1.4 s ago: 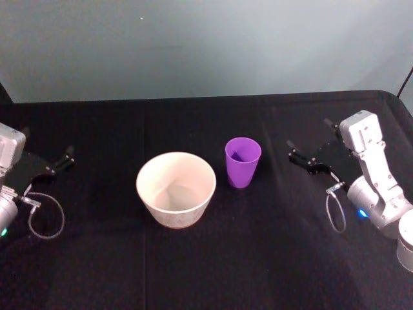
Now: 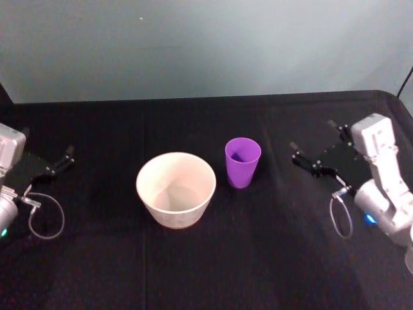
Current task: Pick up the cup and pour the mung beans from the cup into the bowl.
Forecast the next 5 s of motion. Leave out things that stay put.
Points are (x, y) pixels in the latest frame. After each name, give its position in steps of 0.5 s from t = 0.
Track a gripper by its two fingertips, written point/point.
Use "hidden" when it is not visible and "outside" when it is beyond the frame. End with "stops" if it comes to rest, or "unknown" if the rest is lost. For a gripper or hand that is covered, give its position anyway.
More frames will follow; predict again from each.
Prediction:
purple plastic cup: (242, 161) (242, 161) (242, 161) (242, 161) (242, 161) (242, 161) (242, 161) (242, 161) (241, 154) (240, 148) (242, 134)
robot's right gripper: (294, 148)/(329, 127) (293, 179)/(323, 158) (260, 193)/(285, 171) (246, 184)/(272, 161) (237, 176)/(263, 153) (230, 175)/(256, 153) (225, 168)/(252, 147) (222, 166)/(249, 146) (224, 165)/(247, 147) (225, 163)/(245, 148) (225, 125)/(246, 106)

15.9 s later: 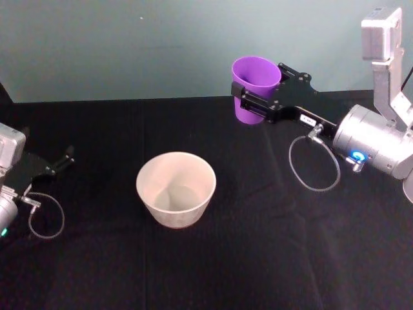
purple plastic cup: (254, 88) (254, 88) (254, 88) (254, 88) (247, 86) (229, 93) (223, 109) (220, 122) (217, 127) (215, 133) (210, 135)
mung beans: hidden hidden hidden hidden hidden hidden hidden hidden (223, 134) (212, 142) (202, 147)
robot's right gripper: (235, 91)/(258, 71) (235, 91)/(258, 72) (235, 91)/(258, 71) (235, 91)/(258, 71) (230, 89)/(252, 69) (209, 99)/(230, 77) (207, 129)/(224, 99) (216, 139)/(224, 106) (213, 142)/(216, 110) (206, 150)/(203, 120) (203, 152)/(196, 124)

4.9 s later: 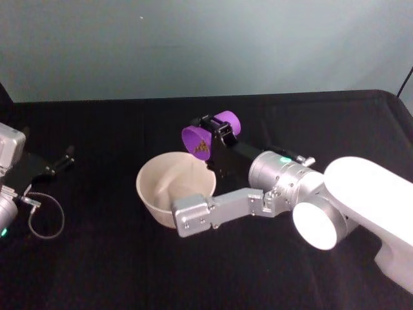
purple plastic cup: (210, 134) (208, 136) (208, 137) (206, 135) (206, 131) (215, 122) (230, 115) (235, 130) (239, 140) (240, 141) (244, 152)
mung beans: (203, 146) (198, 152) (186, 178) (179, 191) (176, 197) stops
robot's right gripper: (203, 151)/(197, 123) (203, 152)/(194, 126) (203, 154)/(194, 129) (203, 150)/(190, 128) (206, 145)/(188, 130) (209, 141)/(200, 116) (222, 129)/(240, 101) (222, 145)/(244, 129) (222, 144)/(244, 127) (224, 146)/(244, 128) (227, 154)/(246, 139)

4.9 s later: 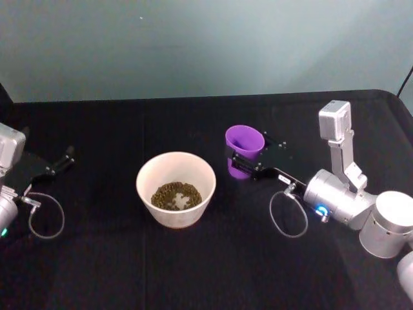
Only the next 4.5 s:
purple plastic cup: (244, 150) (242, 160) (243, 162) (242, 163) (241, 164) stops
robot's right gripper: (227, 153)/(247, 137) (227, 162)/(245, 147) (227, 165)/(245, 149) (227, 165)/(245, 149) (226, 165)/(244, 149) (224, 168)/(242, 151) (222, 171)/(246, 148) (234, 143)/(264, 121) (271, 126)/(307, 114) (274, 126)/(311, 115)

